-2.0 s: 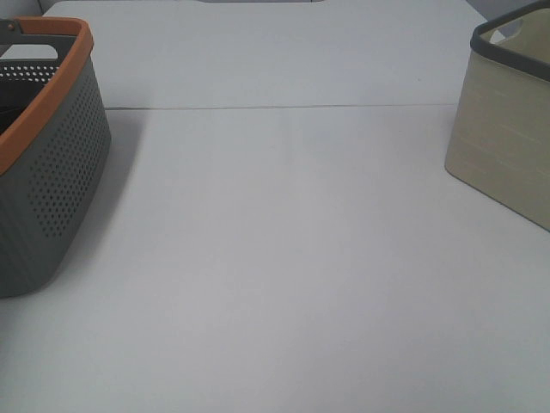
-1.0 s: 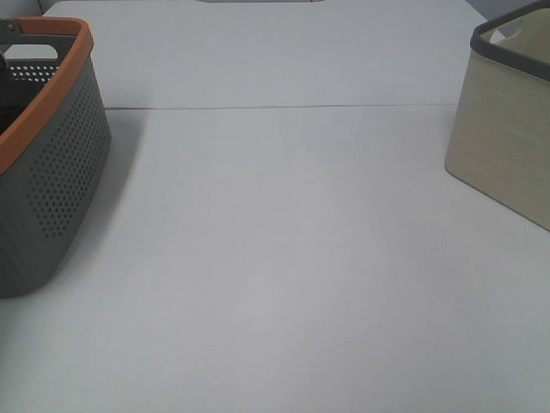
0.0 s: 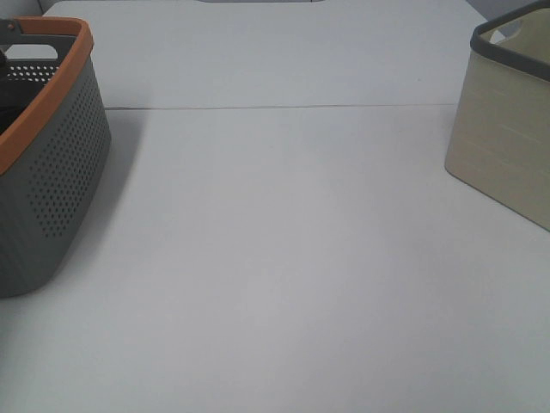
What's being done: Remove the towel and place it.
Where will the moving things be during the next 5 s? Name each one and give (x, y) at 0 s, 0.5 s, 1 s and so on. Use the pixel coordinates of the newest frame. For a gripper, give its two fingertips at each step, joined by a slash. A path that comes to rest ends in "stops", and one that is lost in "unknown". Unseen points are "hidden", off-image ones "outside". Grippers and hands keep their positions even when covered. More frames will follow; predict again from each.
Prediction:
dark grey towel: (7, 110) (7, 110) (7, 109) (5, 103) (5, 80) (45, 61) (155, 77) (271, 90) (295, 92) (267, 94) (274, 93)
right gripper: outside outside outside outside outside outside (501, 59)/(504, 23) (464, 65)/(466, 32) (445, 72)/(446, 40) (397, 111)/(397, 82) (309, 177)/(306, 156)

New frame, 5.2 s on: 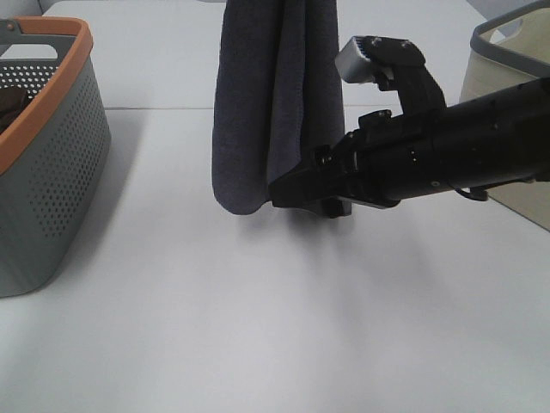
dark grey towel: (277, 93) (274, 93) (262, 95) (266, 100) (278, 86) (268, 65) (284, 40) (287, 81) (293, 128) (305, 158) (308, 178)
left gripper: outside outside outside outside outside outside outside (222, 14)/(229, 16) (218, 93)/(225, 96) (205, 160)/(211, 163) (192, 206)/(198, 209)
right gripper: (273, 204)/(270, 186) (254, 191)/(252, 175) (281, 198)/(278, 179) (355, 174)/(350, 166) (366, 49)/(363, 42) (348, 5)/(344, 2) outside (368, 45)/(373, 47) (388, 127)/(395, 130) (416, 187)/(423, 189) (429, 228)/(436, 229)

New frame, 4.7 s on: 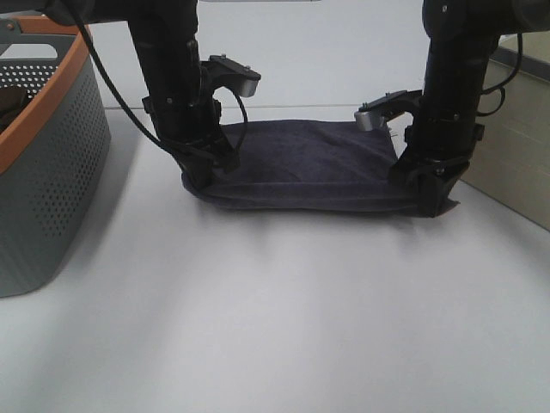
dark grey towel: (308, 168) (308, 187) (308, 206) (309, 211) (312, 214) (316, 216) (322, 221) stops
left gripper: (196, 187)/(202, 189) (189, 223)/(195, 226) (181, 260)/(187, 262) (174, 258)/(188, 268) (159, 236)/(193, 258) (160, 190)/(205, 215) (173, 194)/(220, 213) (178, 161)/(228, 180) (106, 75)/(165, 86) outside outside
right gripper: (428, 213)/(435, 215) (430, 240)/(437, 242) (432, 267)/(439, 268) (423, 271)/(447, 260) (416, 251)/(463, 237) (420, 224)/(479, 212) (387, 221)/(445, 223) (389, 119)/(449, 123) (486, 19)/(533, 15) outside outside

